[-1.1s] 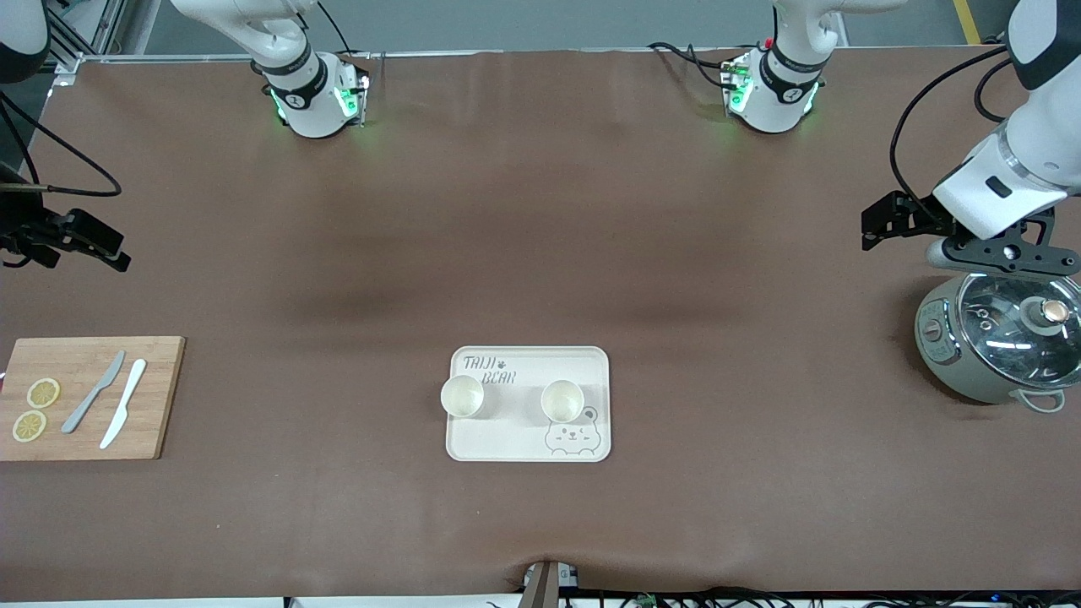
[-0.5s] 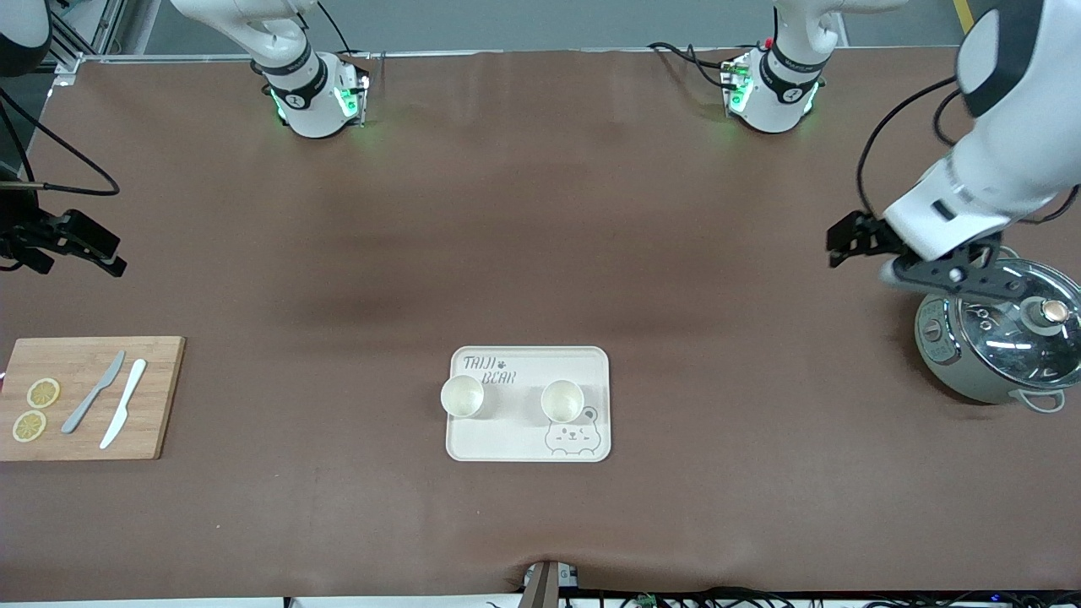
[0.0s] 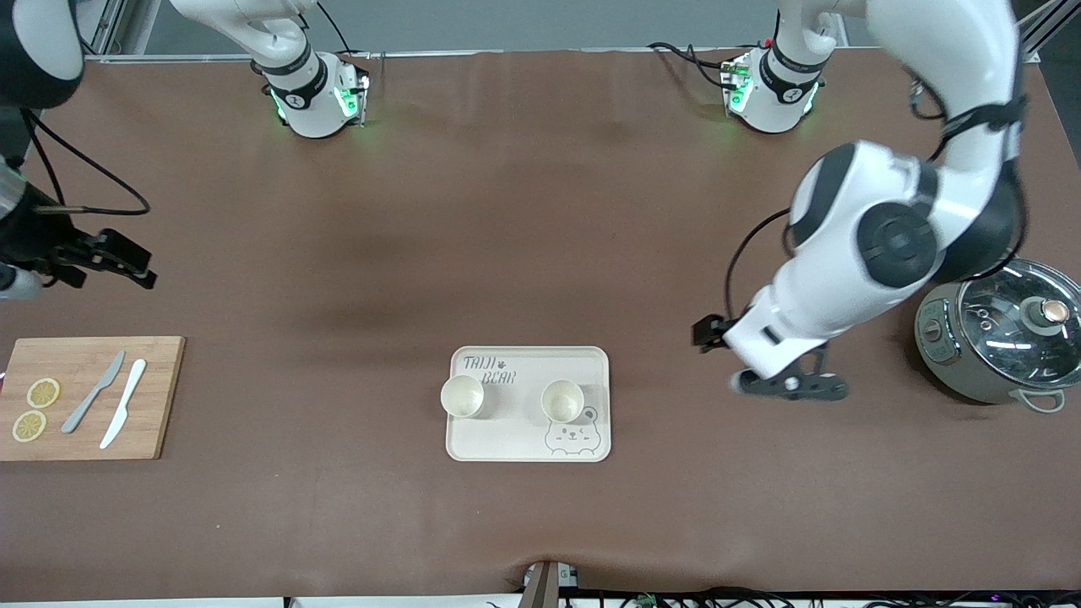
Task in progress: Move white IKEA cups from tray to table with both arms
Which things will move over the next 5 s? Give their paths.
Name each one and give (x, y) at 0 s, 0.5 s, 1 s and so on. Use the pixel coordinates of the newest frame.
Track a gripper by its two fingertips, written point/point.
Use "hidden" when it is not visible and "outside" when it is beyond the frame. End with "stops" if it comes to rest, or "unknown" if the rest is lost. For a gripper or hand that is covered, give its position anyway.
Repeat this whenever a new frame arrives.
white cup: (463, 397) (463, 397) (463, 397) (463, 397) (463, 397) (463, 397) (463, 397) (464, 396) (454, 395) (410, 398) (338, 397)
white cup: (562, 400) (562, 400) (562, 400) (562, 400) (562, 400) (562, 400) (562, 399) (579, 391) (658, 368) (784, 343) (786, 322)
robot's left gripper: (705, 347)/(765, 351) (617, 373)/(671, 380) (588, 384)/(637, 391) (571, 393)/(618, 400) (563, 396)/(610, 402) (559, 395)/(606, 398) (569, 395)/(585, 395) (584, 397)/(585, 397) (679, 367)/(681, 367) (816, 349)/(818, 349) (804, 330)/(806, 331)
robot's right gripper: (86, 282)/(151, 283) (177, 297)/(238, 290) (234, 323)/(291, 316) (322, 365)/(375, 365) (392, 377)/(441, 377) (407, 393)/(454, 394) (415, 395)/(459, 396) (439, 394)/(456, 394) (446, 396)/(447, 396) (397, 402)/(399, 403) (313, 394)/(314, 394)

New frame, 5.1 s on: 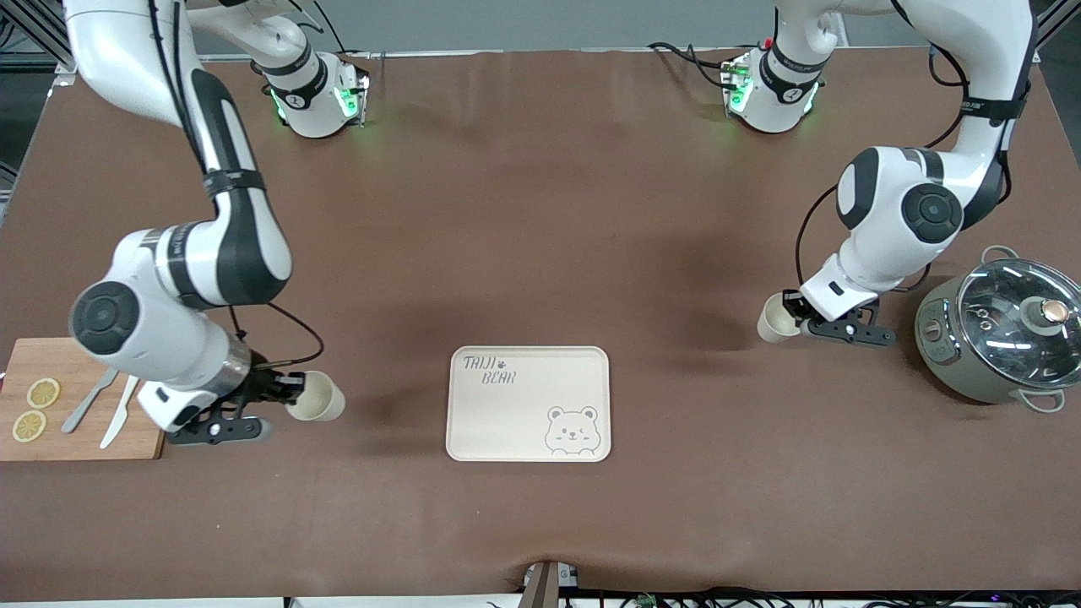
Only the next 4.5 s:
white cup: (316, 397) (243, 409) (245, 406) (255, 401) stops
robot's left gripper: (799, 323)/(800, 323) (790, 304)/(791, 304) (792, 305)/(794, 305) (787, 311)/(788, 311) (777, 310)/(802, 314) (811, 283)/(864, 288) (818, 320)/(876, 322) (834, 293)/(900, 297) (873, 245)/(944, 252) (883, 235)/(955, 242)
robot's right gripper: (291, 399)/(292, 399) (213, 415)/(214, 415) (218, 410)/(219, 410) (229, 407)/(232, 407) (214, 407)/(249, 403) (168, 408)/(220, 401) (120, 366)/(174, 367) (70, 298)/(127, 301) (64, 243)/(125, 242) (62, 226)/(127, 223)

